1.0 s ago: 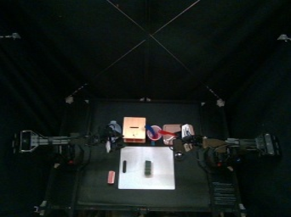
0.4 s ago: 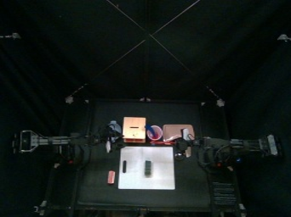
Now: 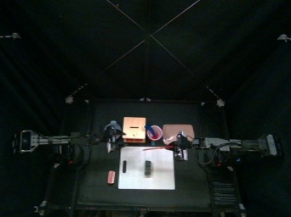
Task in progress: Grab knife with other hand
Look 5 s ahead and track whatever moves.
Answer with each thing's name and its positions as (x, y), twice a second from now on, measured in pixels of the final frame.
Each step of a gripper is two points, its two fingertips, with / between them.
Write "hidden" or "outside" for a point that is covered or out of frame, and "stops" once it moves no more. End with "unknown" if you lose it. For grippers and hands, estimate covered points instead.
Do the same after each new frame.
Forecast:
red plastic knife: (158, 148) (153, 145) (151, 141) (149, 138) (148, 137) (149, 137) (149, 137) (149, 137) (149, 137) (149, 137) (149, 139)
left gripper: (126, 134)/(126, 146) (128, 135)/(128, 147) (129, 140)/(128, 152) (133, 139)/(131, 150) (136, 136)/(135, 144) (137, 137)/(137, 143) (139, 137)/(138, 143) (140, 137)/(139, 142) (140, 137)/(140, 141) stops
right gripper: (166, 146)/(166, 148) (163, 144)/(163, 146) (161, 141)/(161, 143) (159, 138)/(159, 140) (158, 138)/(159, 140) (158, 138)/(158, 140) (158, 138)/(158, 140) (157, 138)/(158, 140) (157, 138)/(158, 140) (157, 138)/(158, 140) (157, 137)/(160, 141)

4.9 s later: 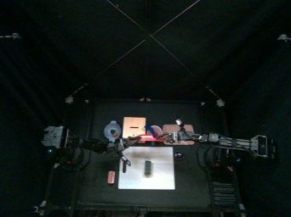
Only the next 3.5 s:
red plastic knife: (149, 138) (151, 145) (150, 145) (149, 148) (148, 147) (146, 148) stops
left gripper: (141, 137)/(140, 139) (140, 143)/(140, 145) (140, 146)/(140, 148) (140, 150)/(140, 152) (137, 148)/(137, 149) stops
right gripper: (156, 137)/(160, 141) (161, 138)/(164, 142) (164, 138)/(165, 143) (165, 135)/(163, 144) (163, 140)/(160, 150) (161, 141)/(158, 153) (158, 144)/(156, 151) (156, 147)/(155, 151)

